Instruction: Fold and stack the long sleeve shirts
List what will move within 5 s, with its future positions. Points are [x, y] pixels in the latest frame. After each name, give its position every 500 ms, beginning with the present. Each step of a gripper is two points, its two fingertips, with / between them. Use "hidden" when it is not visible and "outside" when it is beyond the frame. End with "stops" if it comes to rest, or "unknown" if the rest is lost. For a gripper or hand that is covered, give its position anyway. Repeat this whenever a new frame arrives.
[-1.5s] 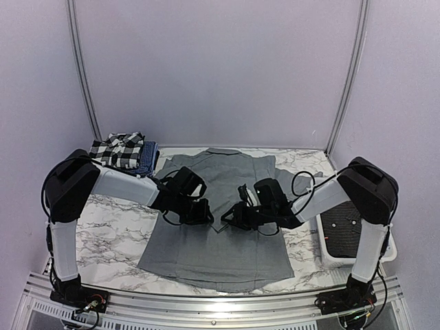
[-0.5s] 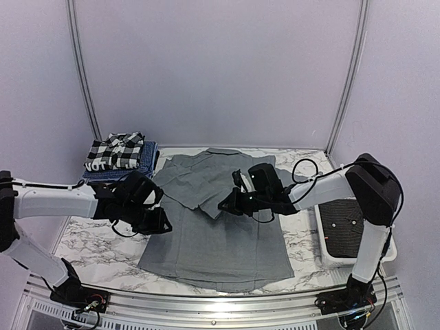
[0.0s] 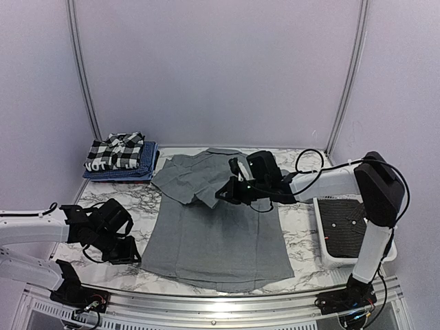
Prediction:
grey long sleeve shirt: [221, 218] [222, 217] [223, 216] [224, 215] [231, 206] [236, 207] [238, 209] [238, 212] stops
robot's left gripper: [133, 261]/[140, 260] [133, 264]/[140, 264] [139, 266]/[141, 266] [146, 255]/[146, 255] [178, 237]/[178, 237] [203, 254]/[203, 254] [207, 262]/[207, 262] [202, 257]/[213, 261] [179, 214]/[190, 214] [199, 180]/[208, 177] [224, 184]/[231, 180]
robot's right gripper: [216, 195]/[216, 195] [217, 192]/[217, 192] [216, 190]/[216, 190] [218, 140]/[218, 140] [252, 105]/[252, 105] [282, 93]/[282, 93] [275, 112]/[275, 112] [264, 122]/[264, 122] [238, 141]/[238, 141] [239, 132]/[239, 132] [237, 124]/[237, 124]

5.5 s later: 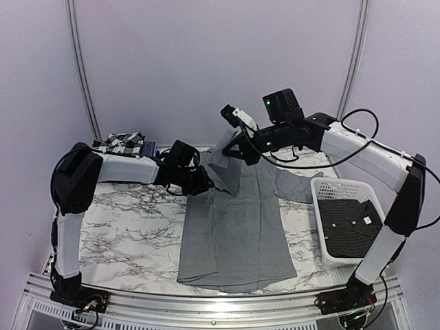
grey long sleeve shirt: [238, 217] [238, 221] [238, 221] [238, 221] [238, 221] [238, 221] [238, 221] [237, 221] [227, 219] [216, 220] [212, 220]
robot's left gripper: [208, 189]/[213, 185] [178, 177]/[183, 173] [173, 185]/[179, 181] [172, 201]/[177, 198] [175, 217]/[181, 214] [175, 229]/[183, 226] [181, 232]/[189, 230] [187, 230]/[188, 230] [177, 227]/[177, 227] [161, 229]/[161, 229] [161, 230]/[161, 230]
robot's right gripper: [222, 154]/[222, 154] [207, 215]/[207, 215] [219, 236]/[219, 236] [219, 257]/[221, 251] [218, 258]/[223, 248] [228, 219]/[238, 213] [223, 204]/[233, 200] [222, 207]/[232, 204] [209, 204]/[219, 201] [195, 202]/[207, 198] [191, 205]/[202, 202]

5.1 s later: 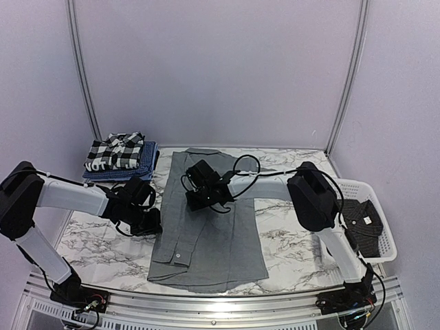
robot's left gripper: [161, 230]/[161, 230] [158, 228]/[158, 228] [150, 228]/[152, 227] [143, 216]/[160, 212] [144, 211]/[162, 207] stops
robot's right gripper: [189, 204]/[200, 200] [186, 201]/[197, 198] [184, 199]/[196, 196] [231, 159]/[249, 159] [272, 177]/[290, 180] [276, 184]/[291, 187] [264, 181]/[267, 181] [249, 177]/[263, 178] [281, 174]/[293, 176] [284, 183]/[291, 185] [293, 159]/[293, 159]

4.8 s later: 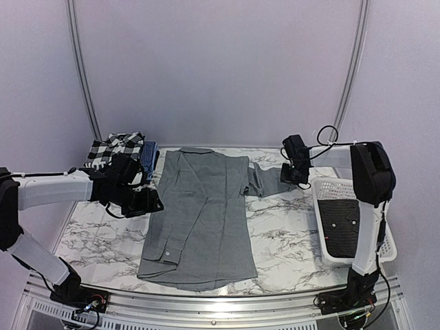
robot's left gripper: [145, 212]/[162, 208] [145, 211]/[162, 206] [145, 210]/[162, 206] [144, 210]/[162, 205] [144, 210]/[162, 205] [172, 209]/[190, 209] [244, 246]/[261, 256] [250, 270]/[263, 279] [251, 272]/[260, 278] [248, 270]/[248, 270] [217, 233]/[217, 233]
robot's right gripper: [291, 181]/[291, 181] [292, 139]/[292, 139] [303, 125]/[303, 125] [283, 123]/[283, 123] [220, 161]/[220, 161] [238, 154]/[238, 154] [263, 152]/[263, 152] [271, 150]/[271, 150] [272, 152]/[272, 152] [272, 151]/[272, 151] [262, 107]/[262, 107]

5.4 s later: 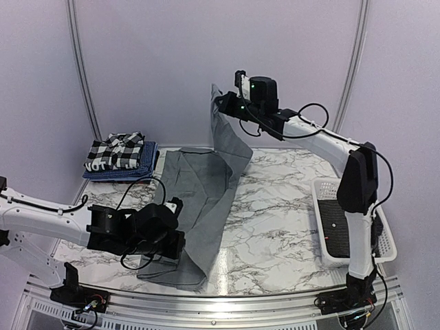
grey long sleeve shirt: [196, 206] [187, 209] [184, 211] [184, 212] [183, 212] [182, 212] [183, 211] [181, 214] [179, 217] [177, 222] [177, 225]
robot's left gripper: [184, 242]/[184, 242] [172, 250]/[172, 250] [171, 260]/[171, 260] [170, 264]/[170, 264] [171, 275]/[171, 275] [171, 270]/[171, 270] [170, 271]/[170, 271] [171, 276]/[171, 276] [168, 276]/[172, 277] [154, 247]/[164, 247] [155, 226]/[164, 222]
robot's right gripper: [216, 101]/[216, 101] [185, 85]/[185, 85] [175, 98]/[175, 98] [175, 97]/[175, 97] [173, 103]/[173, 103] [173, 104]/[173, 104] [172, 88]/[172, 88] [169, 100]/[169, 100] [171, 125]/[171, 125] [178, 139]/[178, 139] [191, 196]/[199, 198]

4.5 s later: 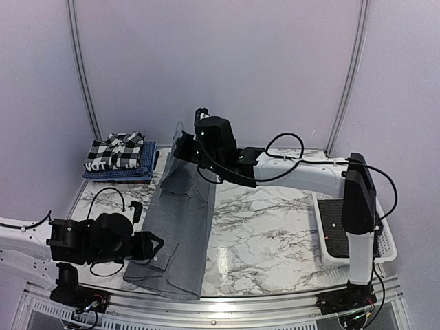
robot's left gripper: [153, 243]/[163, 243] [155, 226]/[165, 222] [166, 226]/[175, 222] [179, 229]/[189, 222] [187, 227]/[197, 219] [196, 214]/[197, 213] [190, 218]/[193, 214] [190, 239]/[200, 229] [199, 224]/[201, 221] [187, 205]/[187, 205] [170, 233]/[179, 223]
robot's right gripper: [179, 143]/[179, 143] [191, 198]/[200, 200] [207, 204]/[223, 202] [202, 193]/[215, 184] [193, 192]/[204, 183] [195, 201]/[204, 195] [194, 204]/[205, 197] [201, 201]/[213, 192] [201, 205]/[211, 197] [202, 208]/[214, 201] [200, 222]/[213, 216]

